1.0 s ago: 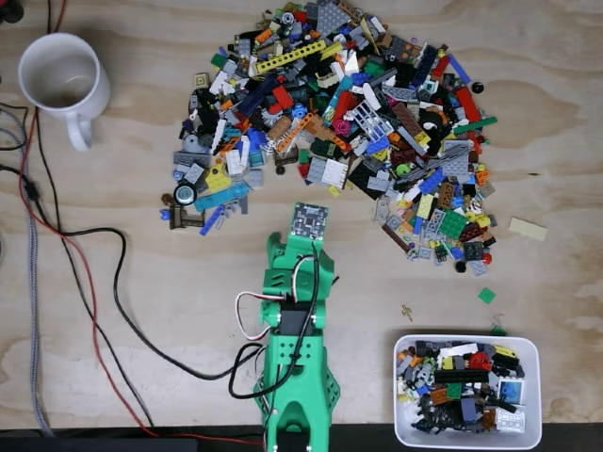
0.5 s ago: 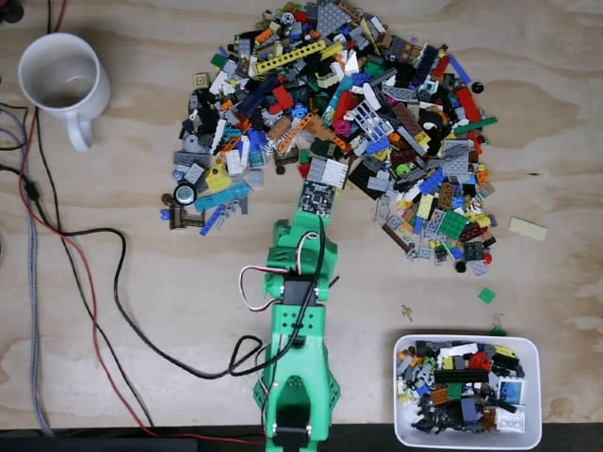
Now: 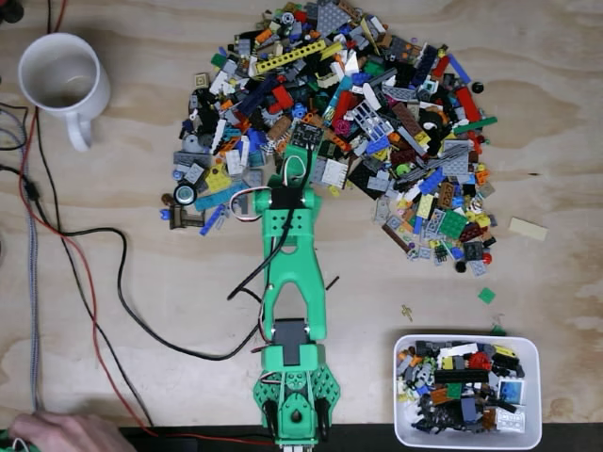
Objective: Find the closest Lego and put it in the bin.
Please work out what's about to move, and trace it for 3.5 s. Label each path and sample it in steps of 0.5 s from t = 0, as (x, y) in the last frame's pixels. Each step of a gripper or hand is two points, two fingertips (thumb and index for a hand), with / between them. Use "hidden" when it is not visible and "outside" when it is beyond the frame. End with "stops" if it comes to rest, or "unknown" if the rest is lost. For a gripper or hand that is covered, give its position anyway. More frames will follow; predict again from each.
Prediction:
human hand: (19, 449)/(9, 427) (19, 436)/(1, 397) (25, 435)/(1, 391) (34, 432)/(9, 388) outside outside outside outside
gripper: (299, 215)/(283, 208) (274, 197)/(258, 192) (271, 198)/(256, 194) (271, 187)/(263, 186) (299, 194)/(291, 192) (452, 298)/(447, 289) (478, 396)/(478, 386) (480, 341)/(476, 322)

